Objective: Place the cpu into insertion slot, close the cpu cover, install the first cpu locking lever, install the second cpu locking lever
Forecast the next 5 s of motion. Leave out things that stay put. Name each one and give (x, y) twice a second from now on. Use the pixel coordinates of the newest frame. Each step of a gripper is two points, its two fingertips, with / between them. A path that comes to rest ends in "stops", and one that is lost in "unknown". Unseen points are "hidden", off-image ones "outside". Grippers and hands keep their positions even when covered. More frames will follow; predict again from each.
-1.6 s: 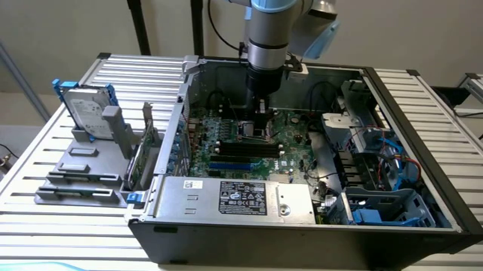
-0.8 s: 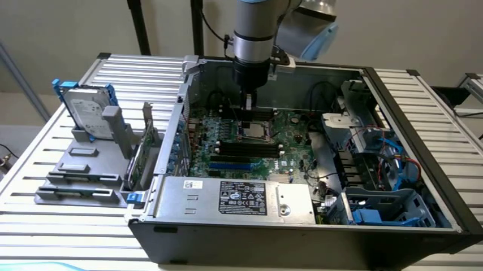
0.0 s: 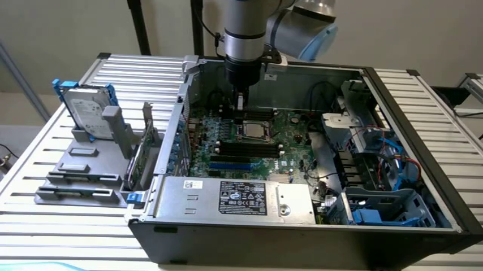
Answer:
gripper: (238, 126)/(238, 126) (238, 126)/(238, 126) (238, 126)/(238, 126) (238, 126)/(238, 126) (238, 126)/(238, 126) (241, 126)/(241, 126) (249, 125)/(249, 125) (257, 122)/(257, 122) (266, 119)/(266, 119) (275, 117)/(275, 117) (284, 116)/(284, 116)

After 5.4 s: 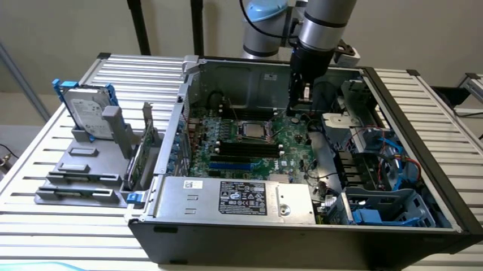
metal CPU cover: (272, 125) (272, 125) (272, 125) (272, 125) (270, 124) (267, 123) (260, 126) (255, 129) stops
gripper: (291, 117)/(291, 117) (295, 120)/(295, 119) (294, 122)/(294, 121) (290, 121)/(290, 121) (282, 121)/(282, 121) (273, 120)/(273, 120) (264, 120)/(264, 119) (258, 119)/(258, 119) (251, 119)/(251, 119) (246, 121)/(246, 120) (244, 123)/(244, 123)

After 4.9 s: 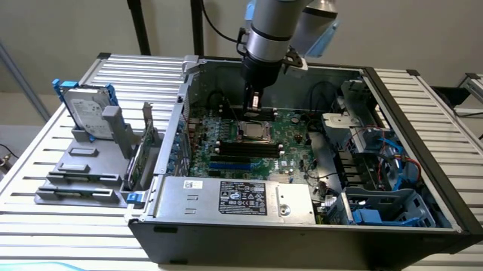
gripper: (245, 123)/(245, 123) (243, 126)/(243, 126) (242, 128)/(242, 128) (241, 131)/(241, 131) (240, 133)/(240, 133) (239, 135)/(239, 135) (239, 135)/(239, 135) (239, 131)/(239, 130) (231, 129)/(231, 129) stops

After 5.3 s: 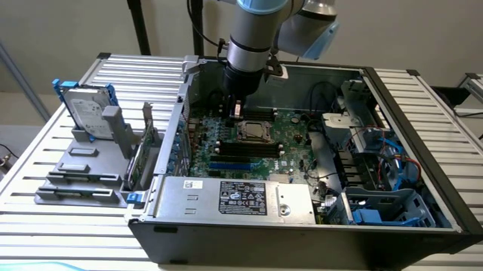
gripper: (229, 129)/(229, 128) (228, 128)/(228, 128) (223, 127)/(223, 127) (221, 124)/(221, 123) (222, 121)/(222, 120) (222, 118)/(222, 118) (223, 118)/(223, 118) (224, 117)/(224, 117) (224, 114)/(224, 114) (223, 111)/(223, 111) (222, 109)/(223, 109)

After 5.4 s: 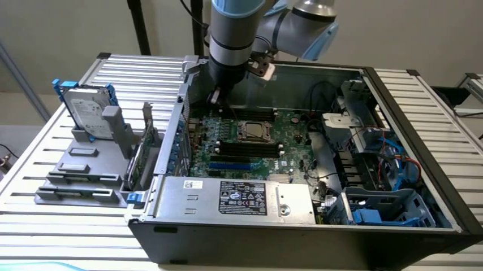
metal CPU locking lever: (233, 111) (233, 111) (235, 111) (239, 111) (241, 112) (243, 113) (245, 114) stops
gripper: (222, 107)/(222, 106) (222, 105)/(222, 105) (225, 105)/(225, 105) (231, 105)/(231, 105) (235, 106)/(236, 106) (237, 107)/(237, 107) (238, 108)/(238, 108) (239, 109)/(239, 109) (239, 111)/(239, 111) stops

